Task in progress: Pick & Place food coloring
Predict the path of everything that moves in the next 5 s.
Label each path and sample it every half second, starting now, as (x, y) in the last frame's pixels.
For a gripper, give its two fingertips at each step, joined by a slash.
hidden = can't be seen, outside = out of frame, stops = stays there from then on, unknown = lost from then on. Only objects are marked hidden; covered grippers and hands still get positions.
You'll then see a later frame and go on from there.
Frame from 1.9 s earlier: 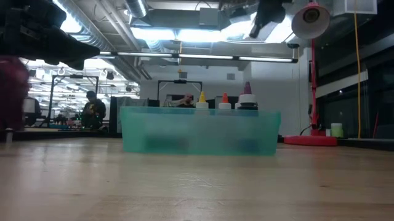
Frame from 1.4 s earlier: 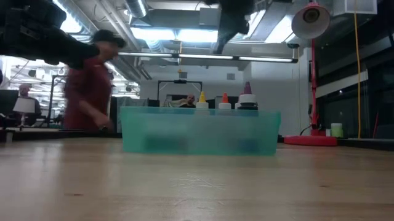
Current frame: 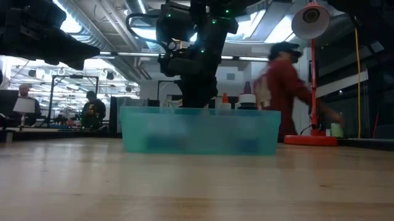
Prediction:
robot's right gripper: (186, 122)/(189, 123) (189, 130)/(192, 130) (187, 129)/(191, 130) (187, 87)/(191, 89) (222, 25)/(225, 29) (246, 33)/(248, 39) (247, 84)/(249, 87) (243, 112)/(247, 114) (246, 131)/(250, 131) stops

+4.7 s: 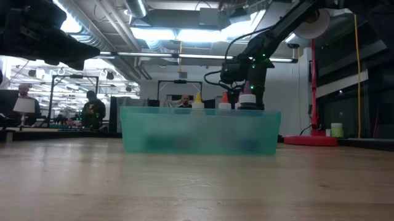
small dark food coloring bottle: hidden hidden hidden hidden hidden (217, 46) (216, 45) (209, 78) (202, 129) (198, 144) (198, 145)
robot's right gripper: (246, 133)/(250, 132) (248, 133)/(251, 133) (248, 133)/(250, 133) (248, 133)/(249, 133) (248, 116)/(249, 116) (230, 63)/(230, 64) (216, 24)/(216, 27) (210, 67)/(210, 70) (201, 117)/(202, 118) (200, 133)/(201, 133) (201, 131)/(203, 132)

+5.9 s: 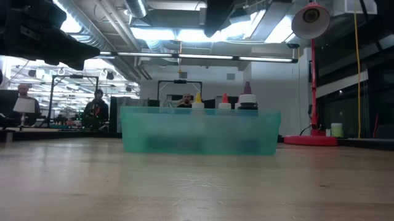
robot's right gripper: (207, 36)/(209, 39) outside outside outside outside/(350, 9) outside outside outside outside outside outside

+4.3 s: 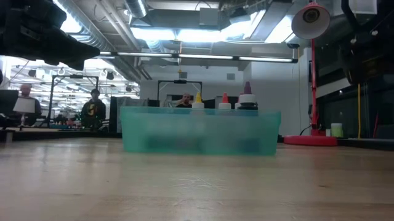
robot's right gripper: outside outside (291, 26)/(292, 33) (213, 53)/(214, 57) (208, 92)/(209, 94) (202, 121)/(203, 121) (213, 137)/(215, 137) (202, 130)/(203, 130) stops

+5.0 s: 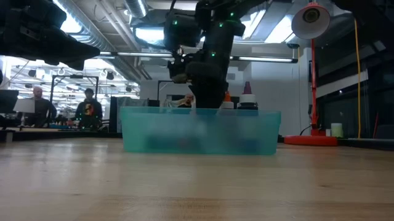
robot's right gripper: (200, 127)/(203, 128) (198, 53)/(201, 57) outside outside outside (327, 18)/(327, 18) (315, 52)/(315, 52) (316, 51)/(316, 51) (312, 56)/(311, 57) (313, 55)/(311, 57) (315, 53)/(314, 55)

